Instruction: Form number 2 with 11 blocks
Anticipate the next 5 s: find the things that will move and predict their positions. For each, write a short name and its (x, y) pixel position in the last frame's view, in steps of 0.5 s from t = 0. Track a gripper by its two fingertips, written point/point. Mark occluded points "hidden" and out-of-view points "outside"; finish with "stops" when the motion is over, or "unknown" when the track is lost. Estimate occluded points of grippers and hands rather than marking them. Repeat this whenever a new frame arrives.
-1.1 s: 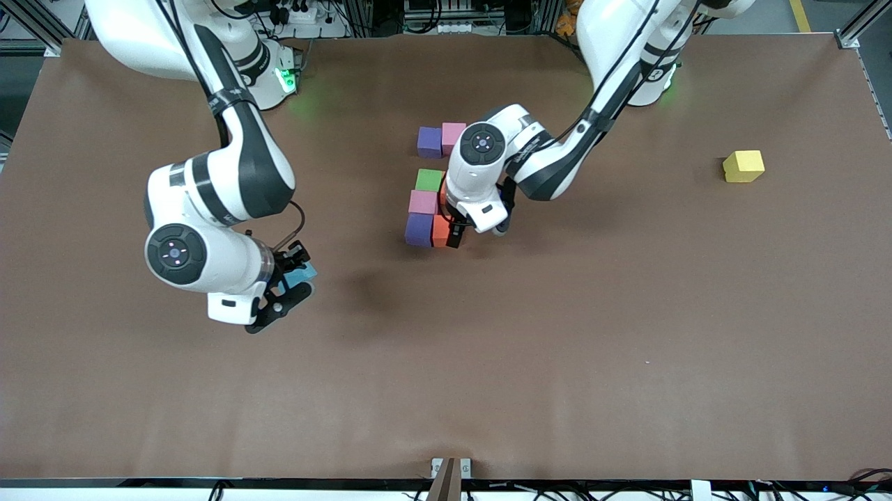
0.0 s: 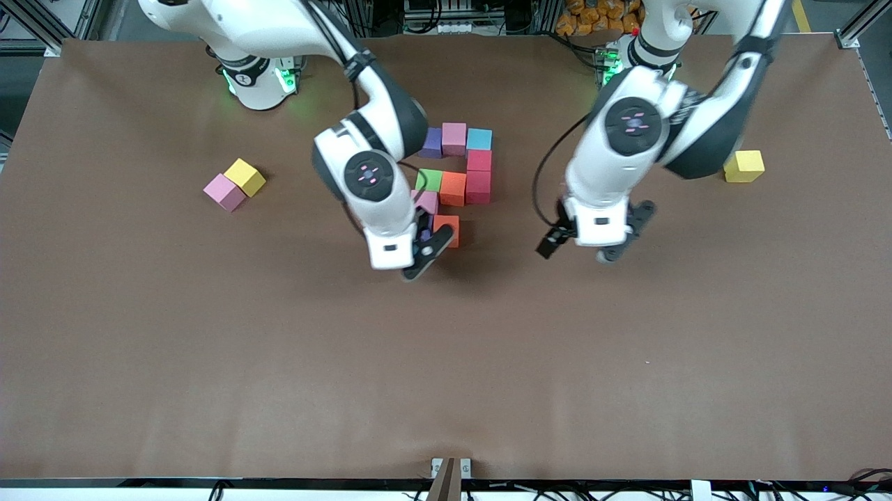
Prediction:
robot's left gripper: (547, 252)/(574, 220) (590, 243)/(628, 217) (637, 248)/(680, 227) (641, 245)/(684, 224) (644, 246)/(688, 225) (654, 245)/(698, 224) (659, 245)/(704, 224) (659, 244)/(704, 224) stops
robot's right gripper: (400, 260)/(417, 241) (458, 248)/(469, 228) (473, 248)/(479, 228) (483, 242)/(485, 222) (476, 242)/(478, 222) (467, 242)/(469, 223) (467, 242)/(468, 222) (464, 248)/(467, 216) (464, 243)/(468, 210) (459, 238)/(465, 204) (388, 270)/(412, 236)

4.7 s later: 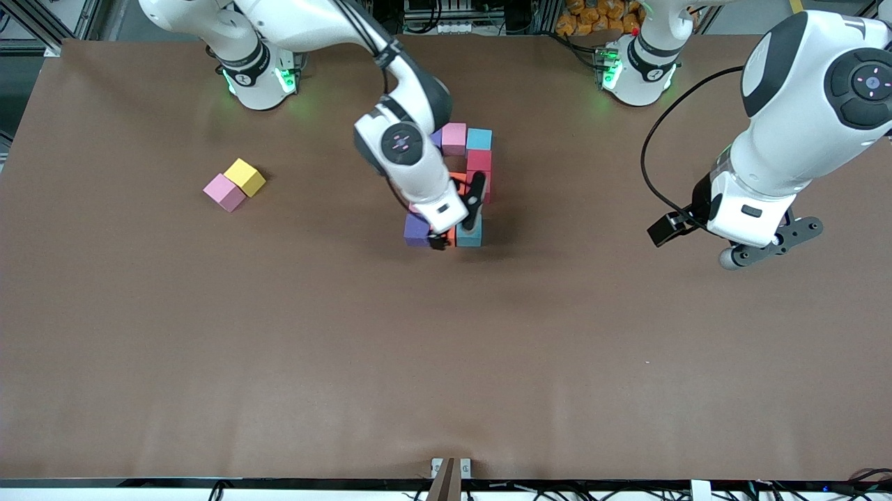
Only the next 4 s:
robot's left gripper: (658, 242)/(704, 222) (662, 237)/(709, 217) (658, 225)/(707, 206) (670, 224)/(723, 211) (730, 223)/(786, 212) (760, 213)/(818, 209) (762, 199)/(820, 195) (749, 184)/(807, 180) (746, 182)/(804, 179)
robot's right gripper: (444, 244)/(454, 208) (333, 295)/(364, 263) (191, 284)/(236, 264) (64, 231)/(117, 225) outside/(43, 167) (26, 165)/(85, 169) (36, 171)/(94, 176) stops

